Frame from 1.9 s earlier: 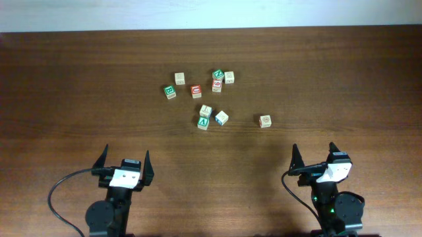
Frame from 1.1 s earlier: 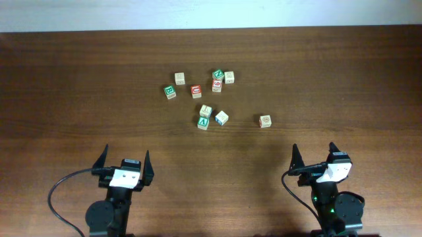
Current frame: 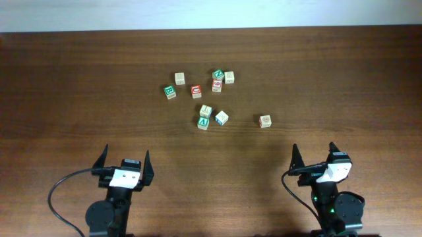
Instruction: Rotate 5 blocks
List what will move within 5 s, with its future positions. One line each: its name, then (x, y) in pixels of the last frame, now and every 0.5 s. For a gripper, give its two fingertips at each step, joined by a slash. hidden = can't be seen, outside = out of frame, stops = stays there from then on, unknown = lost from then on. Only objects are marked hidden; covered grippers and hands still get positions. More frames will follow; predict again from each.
wooden block with red round picture: (265, 121) (265, 121) (265, 121) (265, 121) (265, 121) (265, 121) (265, 121) (265, 121) (266, 121) (266, 127) (263, 145)
robot's left gripper: (109, 146)/(146, 152) (109, 146)/(146, 152) (111, 145)/(148, 152) (108, 141)/(146, 147) (100, 104)/(140, 114) (115, 76)/(150, 86) (134, 86)/(158, 92) (129, 87)/(154, 91) stops
robot's right gripper: (296, 145)/(329, 143) (296, 144)/(330, 142) (297, 144)/(330, 142) (298, 140)/(332, 136) (287, 107)/(321, 100) (270, 94)/(299, 94) (256, 109)/(276, 111) (259, 118)/(271, 118) (261, 118)/(271, 118) (264, 125)/(270, 126) (261, 141)/(266, 142)

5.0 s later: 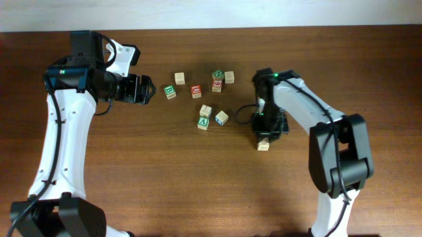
wooden block with red round picture: (263, 145) (257, 147) stops
wooden block with blue side: (222, 118) (222, 118) (222, 118) (222, 118) (222, 118) (226, 127) (231, 137) (236, 147) stops
robot's right gripper: (261, 141)/(266, 142) (249, 146)/(259, 147) (237, 128)/(254, 127) (214, 110)/(229, 117) (218, 112)/(227, 117) (218, 116)/(227, 118) (223, 131)/(228, 131) (233, 146)/(238, 146) (231, 148)/(242, 148) (209, 121)/(222, 122) (198, 120)/(210, 123)

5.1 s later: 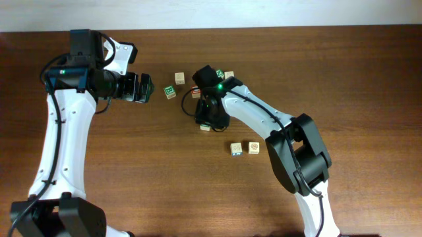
wooden block with blue side: (236, 149) (236, 149) (236, 149) (236, 149) (236, 149) (236, 149) (236, 149) (237, 149) (241, 148) (244, 148) (247, 147)
green V block: (206, 124) (214, 138) (219, 151) (219, 151) (219, 151) (220, 151) (221, 150) (223, 150) (228, 149) (233, 148) (237, 147)
wooden block with outlined character: hidden (206, 111) (206, 111) (206, 111) (206, 112) (207, 124) (209, 139) (212, 151) (217, 150) (221, 149) (224, 148)
robot's right gripper: (200, 122)/(210, 125) (210, 140)/(218, 141) (213, 151)/(225, 151) (200, 100)/(213, 102) (199, 108)/(212, 110) (204, 109)/(211, 111) (198, 138)/(204, 138) (210, 149)/(216, 148) (219, 146)/(226, 145) (216, 147)/(228, 146) (205, 124)/(217, 122)

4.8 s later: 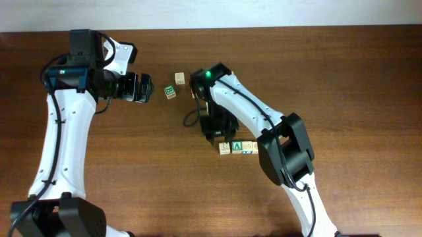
robot's right gripper: (214, 146)/(225, 144) (210, 111)/(227, 107) (210, 133)/(214, 132) (209, 146)/(211, 146) (213, 148)/(214, 148) (218, 147)/(219, 147) (220, 145)/(221, 145) (205, 120)/(213, 119) (188, 77)/(203, 77) (186, 91)/(199, 89) (190, 96)/(199, 95)

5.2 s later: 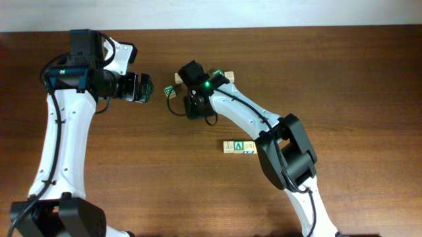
red U block: hidden hidden hidden (204, 117) (213, 144) (216, 151) (216, 154) (216, 155) hidden hidden hidden
robot's right gripper: (193, 115)/(202, 113) (190, 118)/(202, 116) (192, 109)/(203, 107) (199, 117)/(207, 115) (209, 147)/(216, 145) (208, 153)/(220, 150) (208, 143)/(211, 142) (212, 140)/(213, 140) (218, 156)/(218, 156) (214, 167)/(214, 167) (217, 162)/(217, 162)

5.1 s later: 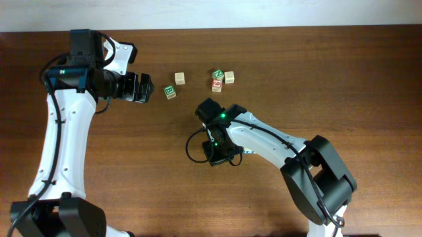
robot's right gripper: (217, 161)/(217, 161) (215, 158)/(215, 158) (212, 155)/(212, 155) (211, 149)/(211, 149) (206, 146)/(206, 146) (210, 153)/(210, 153) (213, 150)/(213, 150) (212, 141)/(212, 141) (218, 156)/(218, 156) (218, 154)/(219, 154) (218, 150)/(218, 150)

